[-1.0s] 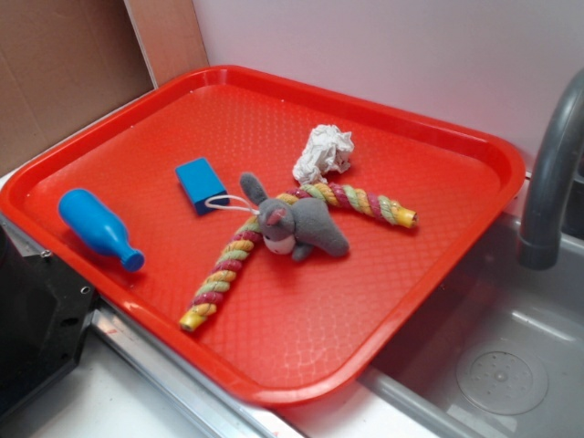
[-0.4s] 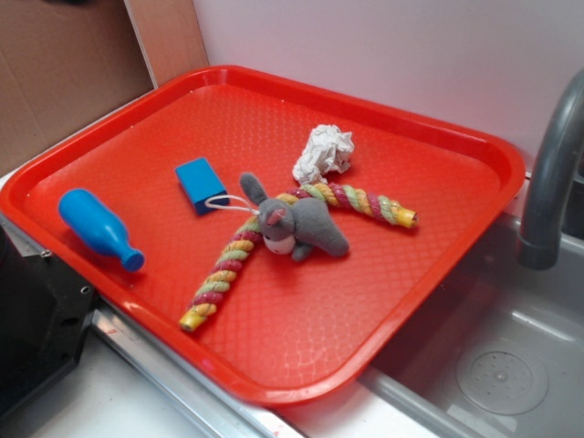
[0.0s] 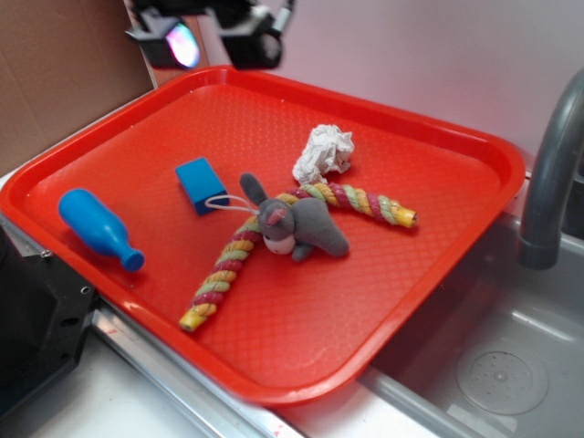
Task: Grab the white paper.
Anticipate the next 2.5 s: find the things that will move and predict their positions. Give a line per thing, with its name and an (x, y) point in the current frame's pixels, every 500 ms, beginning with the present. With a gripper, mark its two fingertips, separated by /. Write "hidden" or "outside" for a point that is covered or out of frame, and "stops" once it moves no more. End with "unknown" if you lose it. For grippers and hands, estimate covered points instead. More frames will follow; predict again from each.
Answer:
crumpled white paper: (324, 153) (309, 151) (294, 149) (282, 148) hidden hidden
black robot gripper: (182, 64)/(243, 65) (212, 95)/(262, 102) (241, 125)/(282, 139) (265, 150)/(297, 169) outside outside

